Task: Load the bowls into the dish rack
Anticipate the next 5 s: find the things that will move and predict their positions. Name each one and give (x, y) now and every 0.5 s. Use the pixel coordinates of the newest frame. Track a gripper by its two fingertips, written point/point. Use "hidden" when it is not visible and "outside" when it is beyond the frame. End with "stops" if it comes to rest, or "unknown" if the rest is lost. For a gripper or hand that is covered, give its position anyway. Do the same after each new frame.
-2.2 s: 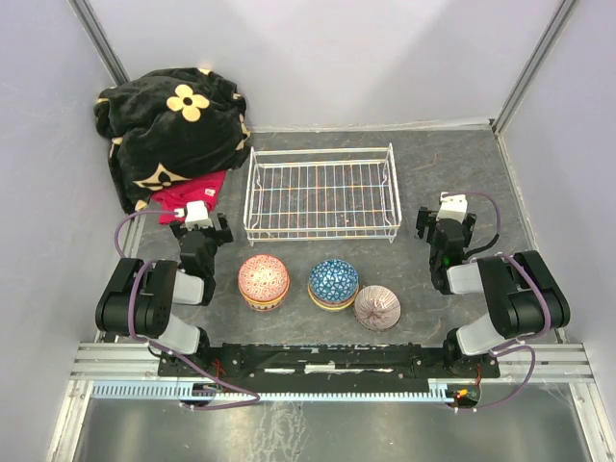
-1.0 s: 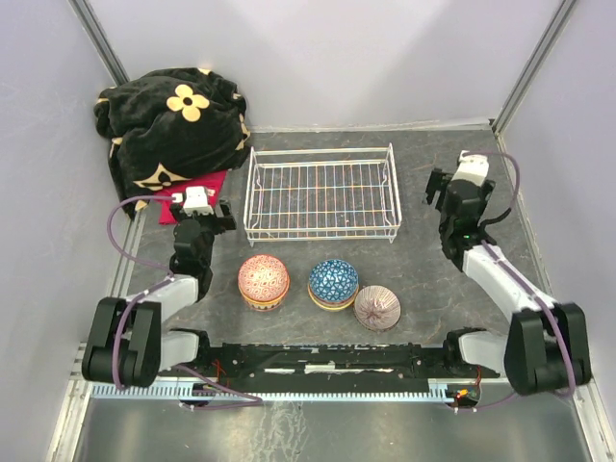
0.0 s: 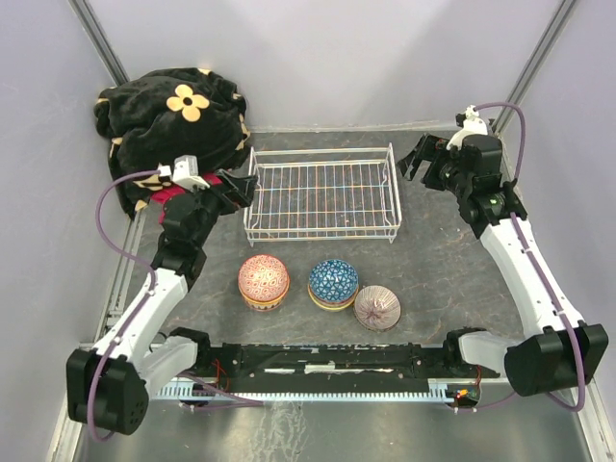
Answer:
robot's left gripper: (231, 182)/(255, 176) (243, 187)/(278, 182) (234, 212)/(271, 204) (247, 237)/(283, 232) (264, 257)/(297, 255) (269, 260)/(294, 258) (270, 265)/(284, 264) (272, 267)/(272, 267) (272, 265)/(272, 265) (275, 258)/(275, 258) (296, 205)/(296, 205)
robot's right gripper: (400, 162)/(428, 169) (396, 169)/(424, 174) (402, 171)/(431, 177) (403, 172)/(432, 178) (402, 174)/(429, 180) (401, 175)/(428, 181) (400, 175)/(426, 181) (392, 179)/(415, 185) stops

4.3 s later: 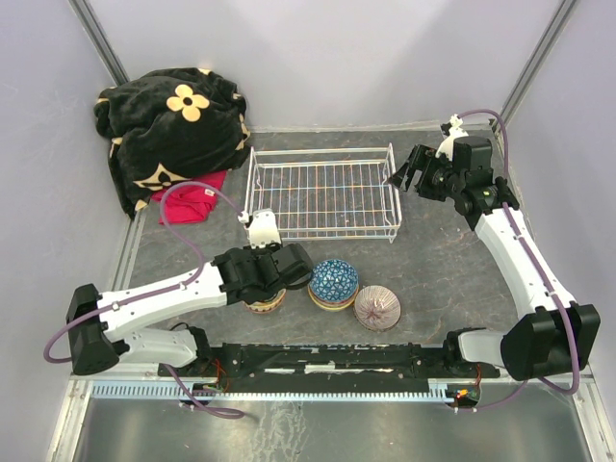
red patterned bowl with spotted white exterior: hidden hidden (278, 188) (285, 180) (290, 176) (286, 175) (282, 172) stops
robot's left gripper: (275, 260)/(275, 260) (293, 231)/(293, 231) (293, 170)/(293, 170) (287, 150)/(287, 150) (296, 165)/(296, 165) (293, 163)/(293, 163) (284, 159)/(284, 159) stops
robot's right gripper: (391, 179)/(414, 186) (391, 178)/(413, 185) (387, 171)/(409, 176) (332, 106)/(355, 108) (320, 154)/(343, 154) (310, 149)/(331, 147) (301, 158)/(320, 154) (302, 160)/(322, 155) (302, 160)/(321, 155) (301, 159)/(317, 156) (295, 167)/(310, 163)

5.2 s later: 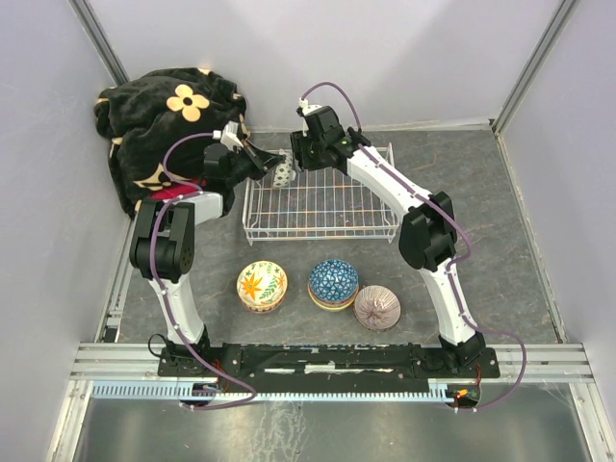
red patterned bowl with spotted white exterior: (283, 169) (278, 169) (273, 169) (269, 169) (269, 169) (271, 169) (272, 168) (272, 168) (266, 170) stops
white wire dish rack: (321, 194) (315, 194) (311, 193) (308, 193) (307, 193) (307, 193) (307, 193) (307, 193) (304, 193) stops
robot's left gripper: (282, 158)/(282, 158) (274, 158)/(274, 158) (270, 157)/(270, 157) (269, 157)/(269, 157) (269, 158)/(269, 158) (269, 157)/(269, 157) (271, 158)/(271, 158) (270, 158)/(271, 158) (269, 160)/(271, 158) (265, 172)/(274, 164) (255, 179)/(269, 172)
robot's right gripper: (294, 167)/(308, 164) (289, 163)/(302, 161) (283, 167)/(294, 167) (283, 169)/(289, 170) (287, 174)/(294, 175) (292, 176)/(299, 177) (287, 172)/(294, 174) (288, 178)/(295, 180) (287, 174)/(294, 176) (284, 173)/(292, 175) (287, 170)/(300, 171)

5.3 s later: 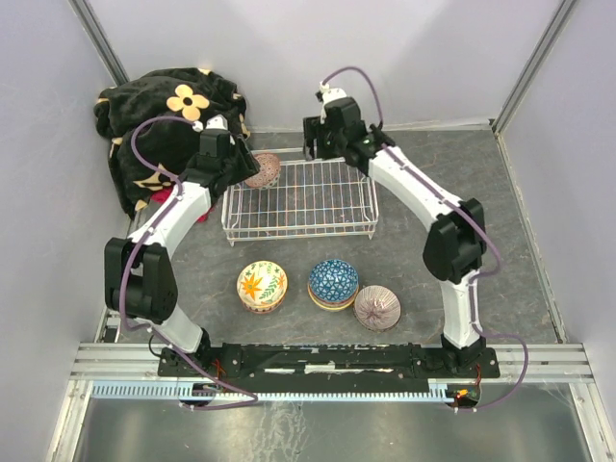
red patterned bowl with spotted white exterior: (262, 170) (262, 170) (280, 170) (308, 170) (315, 169) (317, 170) (324, 172) (331, 176) stops
white wire dish rack: (300, 193) (300, 193) (319, 193) (348, 195) (354, 195) (357, 196) (366, 198) (374, 201) stops
robot's left gripper: (242, 172)/(258, 165) (226, 174)/(244, 166) (223, 172)/(242, 164) (248, 177)/(266, 171) (279, 173)/(288, 171) (285, 169)/(287, 169) (294, 173)/(295, 173) (303, 187)/(304, 187) (297, 178)/(315, 177) (337, 155)/(355, 158) (345, 174)/(359, 177)
robot's right gripper: (306, 150)/(328, 146) (363, 168)/(386, 160) (392, 179)/(396, 177) (424, 181)/(446, 177) (415, 157)/(443, 155) (386, 164)/(412, 160) (379, 164)/(404, 160) (373, 166)/(398, 161) (374, 166)/(400, 162) (404, 166)/(430, 168) (405, 163)/(429, 166)

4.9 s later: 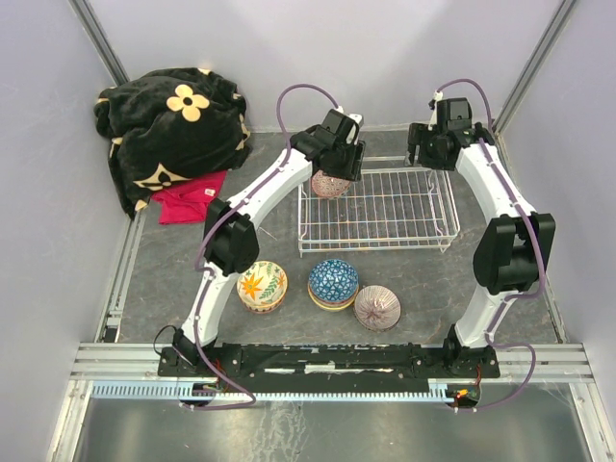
robot's left gripper: (344, 176)/(359, 179) (346, 181)/(358, 183) (351, 182)/(351, 182) (346, 183)/(346, 183) (348, 177)/(348, 177) (340, 177)/(340, 177) (344, 173)/(344, 173) (342, 169)/(342, 169) (341, 176)/(341, 176) (337, 173)/(337, 173) (335, 173)/(335, 173)
robot's right gripper: (406, 163)/(431, 166) (405, 163)/(429, 166) (402, 161)/(425, 164) (397, 160)/(420, 164) (384, 163)/(408, 164) (379, 163)/(403, 162) (369, 164)/(394, 162) (364, 166)/(385, 164) (355, 176)/(374, 177) (346, 167)/(364, 170) (343, 167)/(354, 171)

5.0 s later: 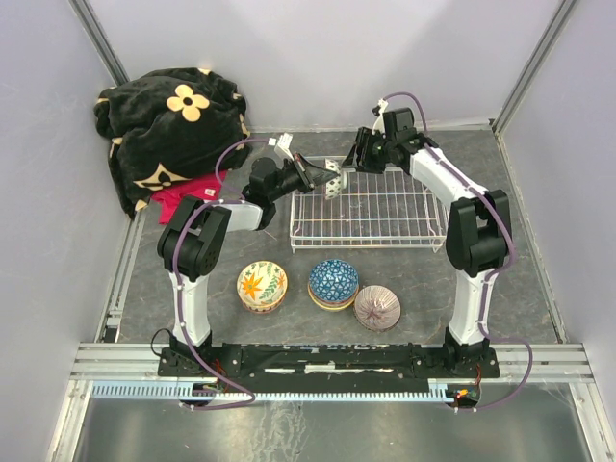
red patterned bowl with spotted white exterior: (335, 179) (334, 178) (333, 178) (330, 178) (325, 177) (323, 176) (324, 176) (324, 175) (321, 176) stops
white wire dish rack: (369, 202) (367, 202) (366, 202) (365, 202) (365, 202) (365, 202) (365, 202) (363, 202) (359, 202) stops
robot's left gripper: (335, 173)/(335, 173) (334, 174)/(334, 174) (336, 172)/(336, 172) (338, 174)/(338, 174) (334, 174)/(334, 174) (331, 172)/(331, 172) (332, 171)/(332, 171) (328, 171)/(328, 171) (323, 172)/(324, 172) stops
robot's right gripper: (343, 166)/(355, 169) (341, 169)/(347, 172) (342, 168)/(347, 171) (342, 171)/(348, 175) (339, 174)/(345, 179) (333, 172)/(339, 177) (332, 170)/(337, 175) (332, 171)/(336, 175) (330, 176)/(332, 178) stops

